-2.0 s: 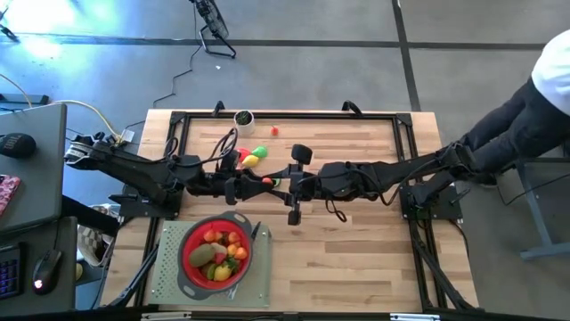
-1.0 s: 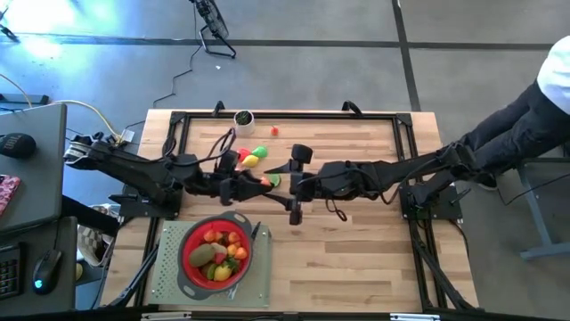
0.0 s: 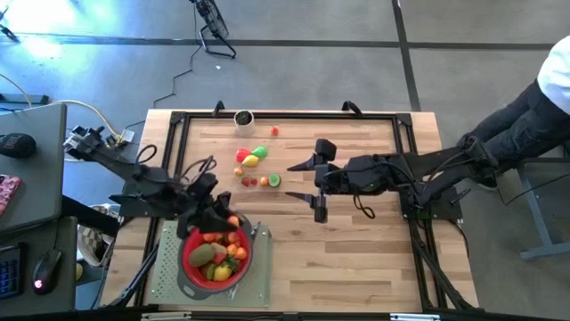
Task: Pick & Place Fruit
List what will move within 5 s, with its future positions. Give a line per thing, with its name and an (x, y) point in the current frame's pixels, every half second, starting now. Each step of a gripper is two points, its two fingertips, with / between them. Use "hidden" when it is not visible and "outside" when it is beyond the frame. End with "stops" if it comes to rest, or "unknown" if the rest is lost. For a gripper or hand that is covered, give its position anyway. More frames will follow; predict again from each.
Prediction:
small red-orange fruit: (232, 222) (226, 233) (219, 244) stops
robot's left gripper: (243, 224)/(238, 228) (231, 230)/(230, 237) (225, 244)/(226, 252) (220, 247)/(221, 257) (221, 248)/(221, 262) (222, 252)/(221, 263) (235, 223)/(235, 227) (229, 183)/(229, 188) (229, 157)/(229, 162) (230, 133)/(232, 138) (226, 122)/(229, 126)
robot's right gripper: (287, 192)/(289, 171) (286, 180)/(289, 159) (286, 173)/(290, 153) (286, 173)/(290, 153) (286, 173)/(290, 153) (286, 171)/(290, 151) (296, 139)/(307, 122) (292, 142)/(300, 126) (289, 142)/(293, 129) (293, 131)/(295, 122) (289, 148)/(289, 145)

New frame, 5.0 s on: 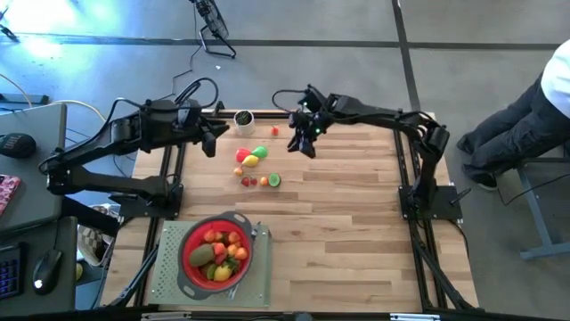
green lime half: (274, 180) (274, 180) (274, 180) hidden hidden (297, 179) stops
robot's right gripper: (289, 148)/(289, 145) (285, 168)/(285, 168) (273, 179)/(273, 179) (270, 178)/(270, 178) (283, 180)/(284, 179) (282, 168)/(282, 168) (299, 167)/(299, 167) (297, 168)/(295, 158) (295, 176)/(294, 159) (300, 185)/(299, 170) (297, 190)/(296, 175)

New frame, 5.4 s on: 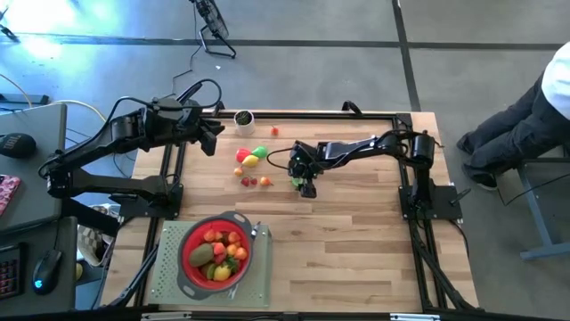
green lime half: (297, 180) (297, 180) (300, 158) (302, 136) (301, 124) (298, 133) (298, 133) (299, 136) stops
robot's left gripper: (221, 123)/(224, 126) (221, 123)/(224, 126) (221, 121)/(225, 124) (229, 113)/(233, 116) (256, 115)/(259, 118) (280, 115)/(282, 117) (286, 124)/(287, 127) (291, 129)/(295, 132) (298, 136)/(301, 137) (304, 135)/(305, 136) (304, 138)/(305, 138)
robot's right gripper: (296, 189)/(296, 174) (296, 187)/(296, 175) (294, 181)/(294, 169) (291, 147)/(294, 133) (291, 130)/(298, 114) (288, 141)/(294, 123) (289, 139)/(294, 121) (289, 142)/(294, 125) stops

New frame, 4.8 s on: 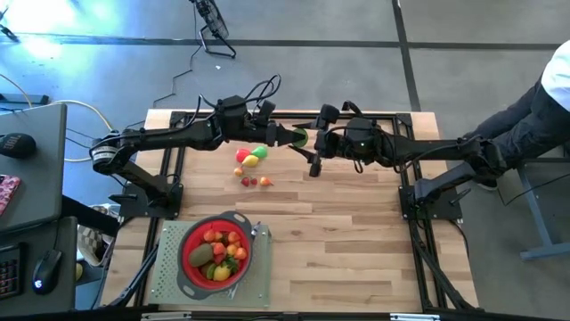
green lime half: (299, 137) (298, 139) (297, 140) (295, 138) (292, 130) (275, 152) (255, 182) (234, 211) (227, 227) (219, 243) (215, 250)
robot's left gripper: (304, 136)/(305, 137) (304, 139)/(304, 139) (303, 141)/(304, 142) (303, 140)/(303, 141) (301, 126)/(299, 127) (298, 130)/(295, 132) (271, 160)/(271, 162) (242, 203)/(244, 209) (226, 238)/(230, 244) (215, 245)/(221, 252) (211, 246)/(218, 252)
robot's right gripper: (289, 144)/(293, 127) (289, 144)/(293, 127) (288, 147)/(294, 122) (291, 156)/(295, 130) (304, 155)/(310, 129) (317, 152)/(324, 126) (318, 151)/(325, 126) (317, 136)/(327, 113) (317, 127)/(328, 105) (315, 123)/(326, 102) (313, 121)/(325, 100)

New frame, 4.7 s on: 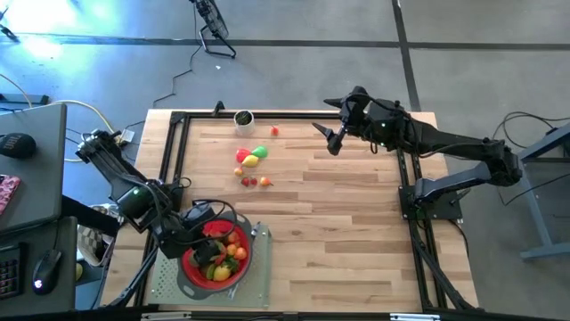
green lime half: (216, 250) (214, 251) (213, 251) (213, 251) (213, 251) (212, 252) (211, 261) (211, 275) stops

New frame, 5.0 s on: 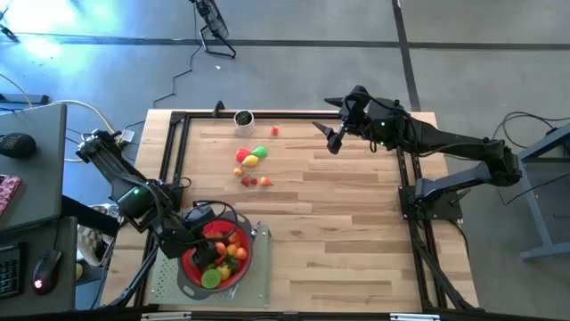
robot's left gripper: (211, 246)/(220, 256) (211, 246)/(220, 256) (212, 246)/(221, 256) (217, 241)/(226, 251) (218, 189)/(221, 198) (213, 165)/(218, 173) (206, 149)/(213, 160) (198, 130)/(207, 140) (207, 125)/(219, 135) (225, 125)/(236, 131) (242, 132)/(255, 134)
robot's right gripper: (313, 122)/(324, 101) (313, 122)/(324, 101) (313, 122)/(324, 101) (313, 122)/(324, 101) (313, 122)/(324, 101) (312, 124)/(322, 103) (308, 137)/(313, 114) (307, 115)/(319, 95) (319, 88)/(334, 75) (326, 80)/(341, 67) (331, 77)/(346, 66)

